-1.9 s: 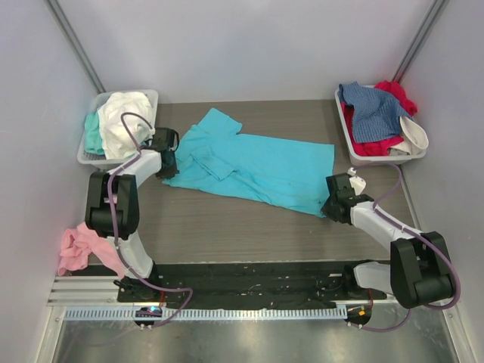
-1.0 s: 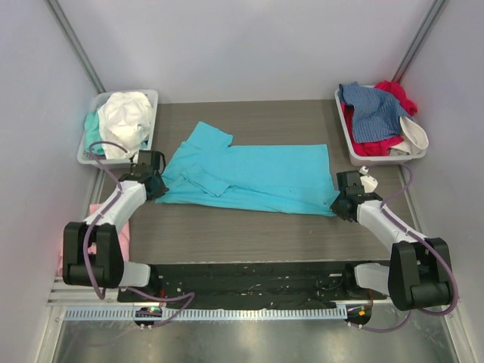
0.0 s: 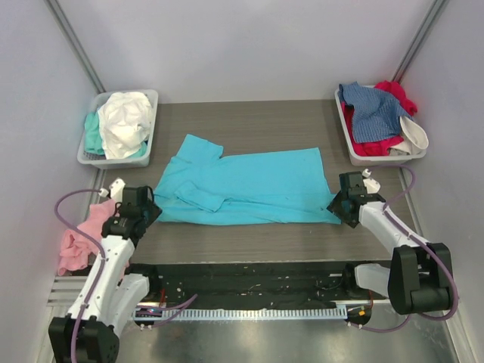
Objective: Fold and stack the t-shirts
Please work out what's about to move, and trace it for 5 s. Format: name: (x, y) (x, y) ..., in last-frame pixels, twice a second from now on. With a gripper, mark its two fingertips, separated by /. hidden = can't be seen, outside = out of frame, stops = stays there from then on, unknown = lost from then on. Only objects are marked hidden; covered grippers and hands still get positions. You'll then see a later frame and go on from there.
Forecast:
robot's left gripper: (150, 216)/(156, 209) (139, 220)/(156, 200) (142, 215)/(160, 196) (144, 214)/(162, 195) (144, 215)/(163, 197) stops
robot's right gripper: (333, 211)/(345, 220) (322, 186)/(339, 196) (254, 190)/(270, 190) (217, 206)/(232, 203) (210, 205)/(222, 203) (203, 212)/(215, 209) (205, 214)/(215, 211) (210, 213)/(212, 212) (213, 212)/(213, 212) (215, 204)/(215, 204) (208, 204)/(219, 201)

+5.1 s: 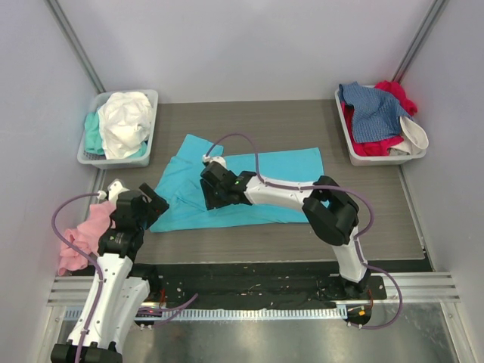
robot's right gripper: (206, 206)/(217, 202) (206, 214)/(215, 211) (207, 214)/(215, 211) (210, 213)/(215, 212) (213, 212)/(213, 212) (214, 210)/(214, 210) (218, 183)/(218, 183) (220, 176)/(220, 176) (227, 183)/(232, 182) (233, 183)/(247, 180) (259, 191)/(273, 189)

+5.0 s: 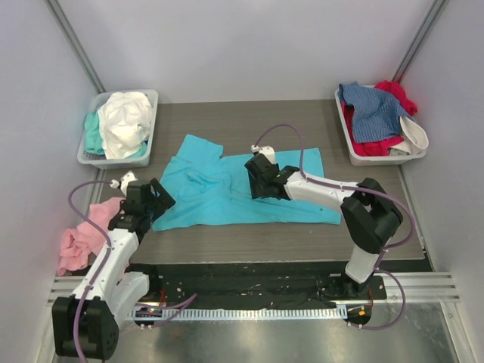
robot's left gripper: (152, 214)/(170, 198) (158, 206)/(175, 192) (161, 204)/(174, 194) (164, 202)/(172, 196) (164, 201)/(168, 198) (157, 196)/(164, 191) (158, 173)/(166, 167) (158, 174)/(166, 168) (158, 176)/(166, 170) (163, 151)/(176, 143) (173, 139)/(188, 132)
robot's right gripper: (257, 191)/(271, 189) (279, 184)/(293, 184) (281, 185)/(295, 185) (282, 187)/(296, 187) (287, 184)/(301, 185) (289, 181)/(303, 182) (307, 146)/(320, 150) (314, 150)/(327, 154) (316, 148)/(319, 149) stops

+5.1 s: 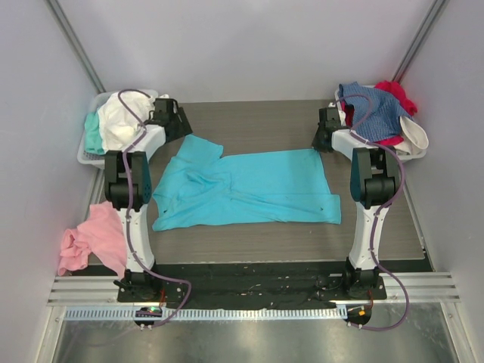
turquoise t-shirt: (238, 188) (238, 188) (238, 188) (239, 188) (239, 188) (240, 189) (241, 192) (242, 196) (245, 200) stops
robot's left gripper: (175, 138)/(190, 131) (180, 138)/(192, 133) (188, 137)/(193, 135) (193, 138)/(193, 138) (190, 130)/(190, 130) (186, 143)/(186, 143) (176, 147)/(176, 147) (169, 165)/(169, 165) (165, 183)/(165, 183) (164, 195)/(164, 195) (162, 202)/(162, 202)
robot's right gripper: (317, 149)/(317, 149) (317, 149)/(317, 149) (317, 149)/(317, 149) (318, 149)/(318, 149) (320, 152)/(320, 152) (330, 155)/(330, 155) (332, 169)/(332, 169) (334, 174)/(334, 174) (332, 185)/(332, 185) (326, 185)/(338, 194) (328, 180)/(341, 189)

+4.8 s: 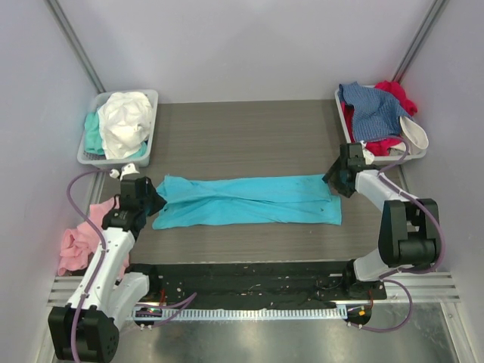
turquoise t-shirt: (246, 201) (246, 202) (246, 202) (246, 202) (246, 202) (246, 202) (246, 202) (246, 202) (245, 203) (255, 192) (270, 177)
robot's left gripper: (163, 199)/(163, 199) (160, 209)/(165, 205) (154, 213)/(166, 201) (160, 193)/(175, 179) (168, 182)/(182, 170) (179, 192)/(192, 182) (174, 201)/(186, 190) (171, 204)/(183, 194) (170, 205)/(182, 194) (168, 208)/(180, 197) (166, 210)/(178, 199)
robot's right gripper: (327, 182)/(340, 191) (329, 180)/(341, 189) (323, 179)/(337, 187) (262, 168)/(276, 170) (258, 174)/(272, 173) (261, 176)/(276, 174) (223, 159)/(232, 155) (217, 175)/(224, 171) (206, 191)/(210, 186) (207, 182)/(207, 182) (247, 141)/(247, 141)

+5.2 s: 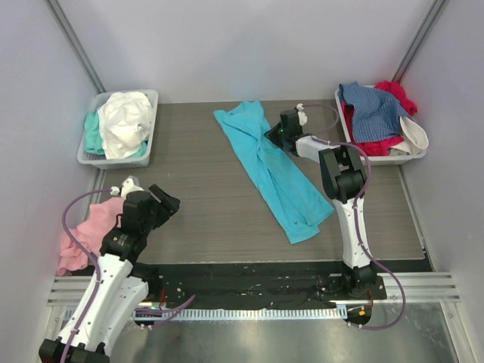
turquoise t-shirt: (275, 172) (278, 172) (278, 172) (278, 172) (269, 179) (261, 184) stops
robot's left gripper: (165, 211)/(177, 200) (176, 215)/(188, 204) (234, 206)/(248, 201) (274, 208)/(281, 205) (256, 214)/(256, 214) (224, 221)/(238, 218) (213, 217)/(232, 212) (212, 218)/(232, 213) stops
robot's right gripper: (266, 135)/(266, 135) (272, 128)/(285, 136) (285, 118)/(302, 123) (295, 129)/(312, 134) (295, 132)/(313, 138) (293, 143)/(310, 148) (282, 146)/(298, 150) (274, 133)/(289, 136) (267, 130)/(281, 131) (261, 126)/(274, 127) (264, 124)/(276, 125)

